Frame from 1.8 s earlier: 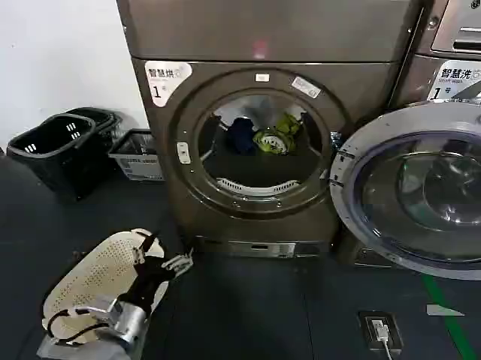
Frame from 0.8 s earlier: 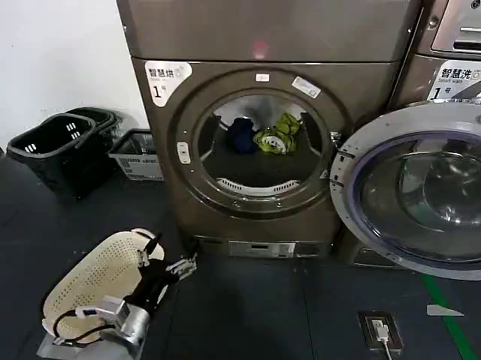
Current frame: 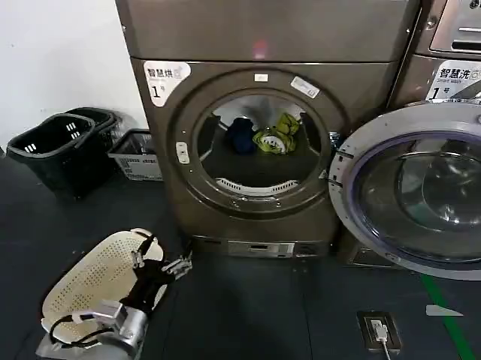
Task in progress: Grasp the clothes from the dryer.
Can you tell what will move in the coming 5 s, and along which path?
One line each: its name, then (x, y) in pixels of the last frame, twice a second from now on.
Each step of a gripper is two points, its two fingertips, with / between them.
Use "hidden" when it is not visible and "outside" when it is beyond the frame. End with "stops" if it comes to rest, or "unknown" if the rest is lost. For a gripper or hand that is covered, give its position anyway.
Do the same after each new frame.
dark blue garment: (241, 136) (234, 135) (229, 135) (224, 135) (219, 136) (211, 135) (209, 135) (210, 135) (209, 136) (208, 138) (207, 141)
black two-finger gripper: (155, 234)/(192, 244) (154, 236)/(192, 244) (155, 235)/(193, 243) (155, 234)/(194, 242) (155, 234)/(193, 241) (155, 233)/(193, 241) (151, 234)/(190, 240) stops

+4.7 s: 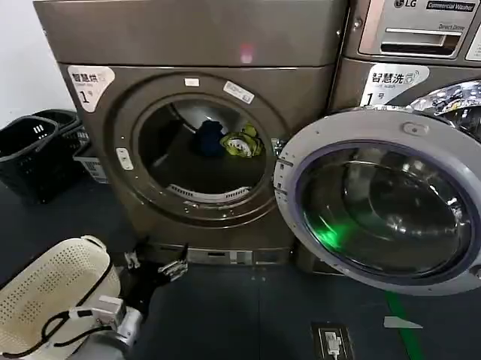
dark blue garment: (208, 139) (207, 142) (206, 145) (204, 148) (204, 152) (204, 155) (203, 161) (200, 169) hidden hidden hidden

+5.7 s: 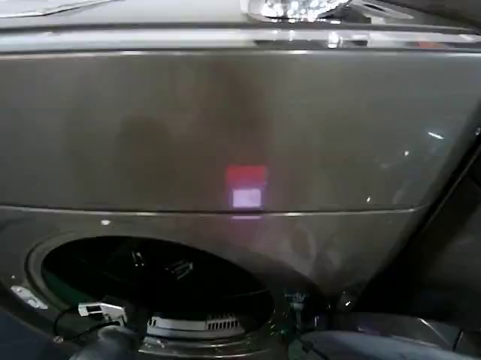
black two-finger gripper: (154, 236)/(192, 244) (164, 234)/(201, 243) (172, 223)/(207, 232) (170, 199)/(202, 206) (158, 181)/(188, 184) (156, 170)/(184, 172) (160, 166)/(185, 168) (163, 165)/(187, 167) (166, 167)/(189, 169) (169, 169)/(190, 171) (172, 171)/(187, 173)

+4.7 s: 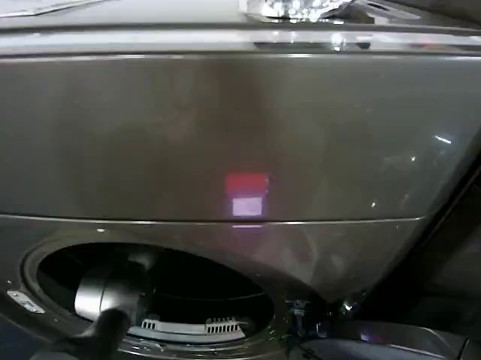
black two-finger gripper: (170, 169)/(191, 172) (173, 173)/(185, 174) (175, 172)/(184, 173) (176, 172)/(183, 173) (178, 172)/(182, 173) (178, 172)/(181, 173) (175, 175)/(179, 176) (168, 187)/(172, 188) (164, 206)/(169, 207) (166, 224)/(171, 225) (171, 237)/(176, 239)

